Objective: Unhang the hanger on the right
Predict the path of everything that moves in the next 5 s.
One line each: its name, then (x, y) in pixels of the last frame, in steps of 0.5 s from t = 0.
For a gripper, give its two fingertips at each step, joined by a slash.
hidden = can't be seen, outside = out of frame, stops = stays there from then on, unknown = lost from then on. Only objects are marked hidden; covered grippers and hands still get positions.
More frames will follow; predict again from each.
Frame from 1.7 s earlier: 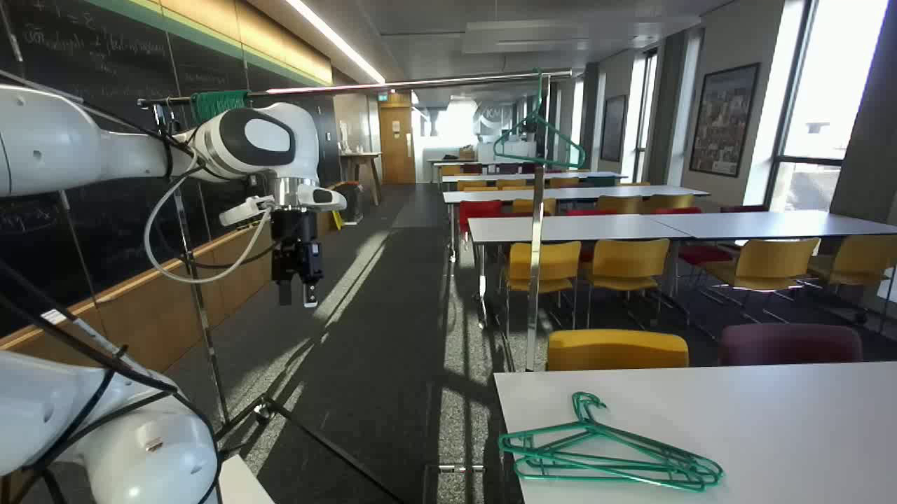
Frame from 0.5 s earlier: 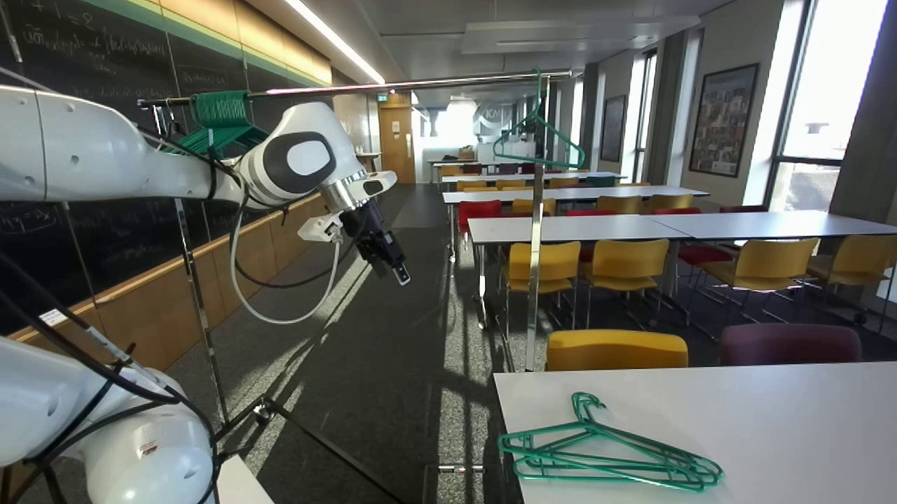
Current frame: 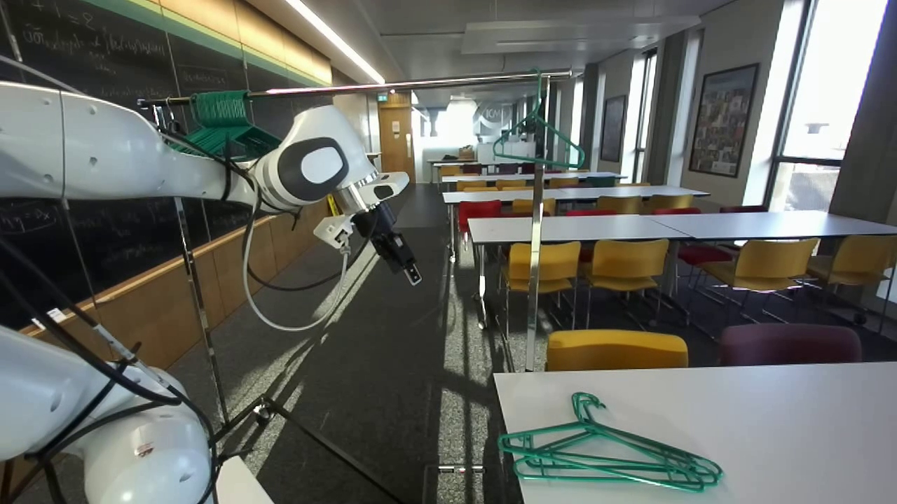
gripper: (419, 281)/(401, 272) (421, 281)/(402, 273) (482, 252)/(457, 249) (534, 215)/(503, 216) (538, 214)/(507, 214) (552, 205)/(520, 208) (583, 163)/(549, 184) (568, 140)/(542, 174) (560, 117)/(540, 156) (562, 112)/(543, 152) (566, 96)/(554, 141)

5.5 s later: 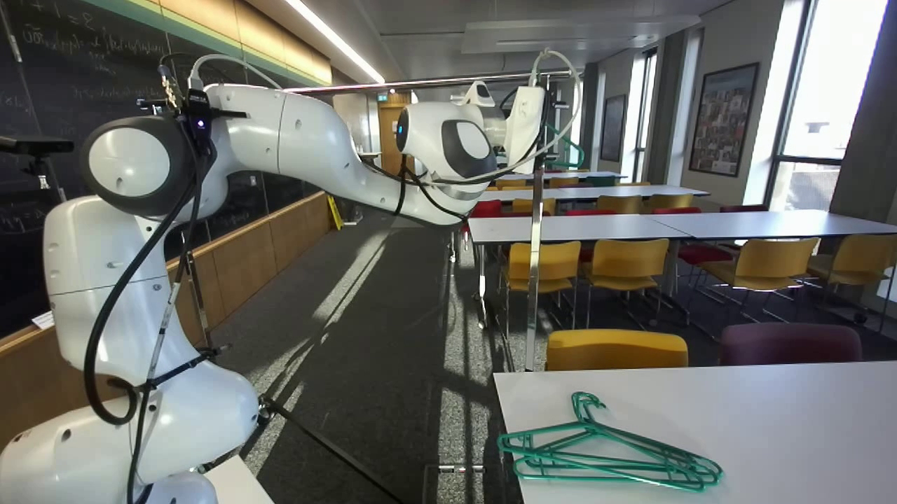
green plastic hanger: (540, 137) (540, 137) (540, 137) (540, 137) (540, 137) (540, 137) (540, 137) (537, 137) (534, 137) (520, 120) (516, 113)
gripper: (565, 108)/(557, 152) (570, 113)/(567, 156) (582, 113)/(580, 154) (583, 113)/(582, 153) (579, 116)/(577, 156) (577, 119)/(575, 156) (581, 125)/(579, 151) (583, 133)/(582, 144) (578, 135)/(577, 140) (560, 140)/(558, 144) (549, 126)/(546, 130)

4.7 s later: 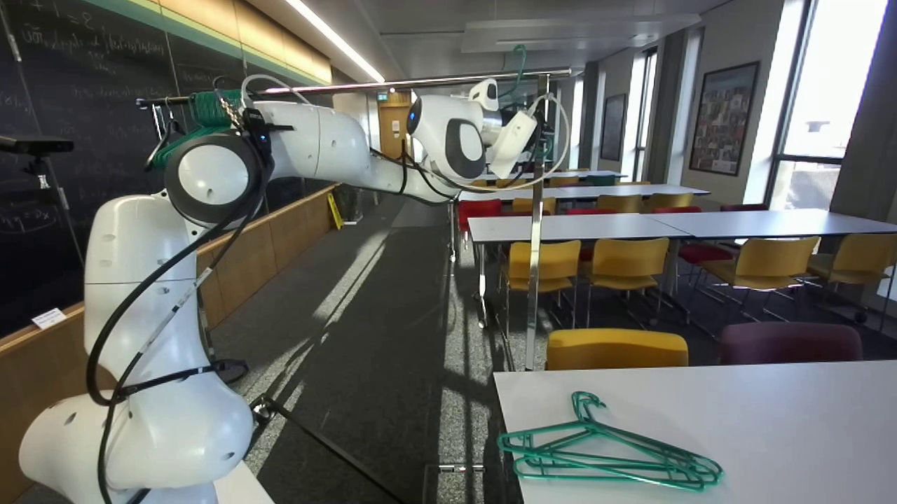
green plastic hanger: (516, 113) (517, 112) (532, 138) (555, 199) (559, 263) (555, 300) (558, 307) (526, 301) (512, 300) (525, 303) (537, 307)
gripper: (553, 133)/(551, 137) (552, 131)/(549, 135) (575, 158)/(572, 162) (608, 202)/(605, 206) (607, 294)/(602, 298) (613, 321)/(609, 324) (620, 323)/(615, 327) (592, 326)/(588, 329) (543, 319)/(539, 322) (529, 342)/(524, 343) (543, 335)/(538, 335)

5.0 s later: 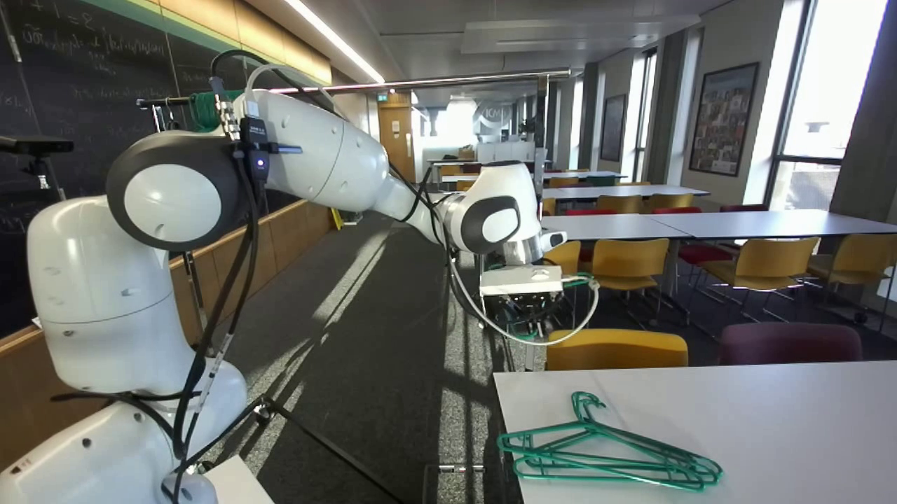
green plastic hanger: (537, 307) (540, 298) (537, 296) (539, 349) (578, 394) (642, 370) (647, 343) (626, 322) (620, 329) (609, 348) (605, 371)
gripper: (543, 335)/(538, 335) (551, 343)/(546, 343) (520, 326)/(516, 325) (531, 360)/(526, 360) (581, 407)/(575, 407) (619, 381)/(613, 381) (611, 346)/(607, 345) (581, 328)/(578, 326) (583, 341)/(580, 338) (568, 363)/(565, 360) (570, 378)/(567, 375)

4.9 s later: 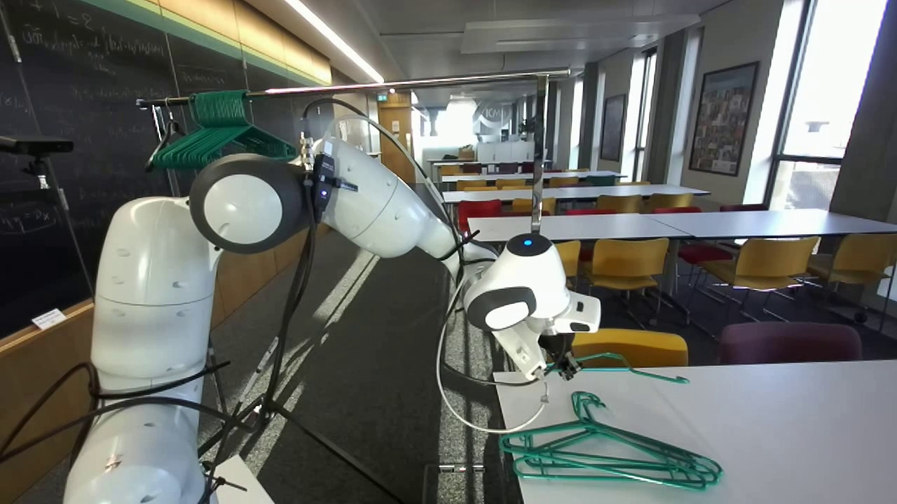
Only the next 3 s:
green plastic hanger: (604, 368) (608, 387) (612, 412) (614, 430) stops
gripper: (570, 378)/(567, 375) (571, 376)/(568, 373) (570, 430)/(568, 426) (563, 463)/(557, 452) (565, 434)/(543, 411) (531, 385)/(498, 365) (508, 381)/(469, 370)

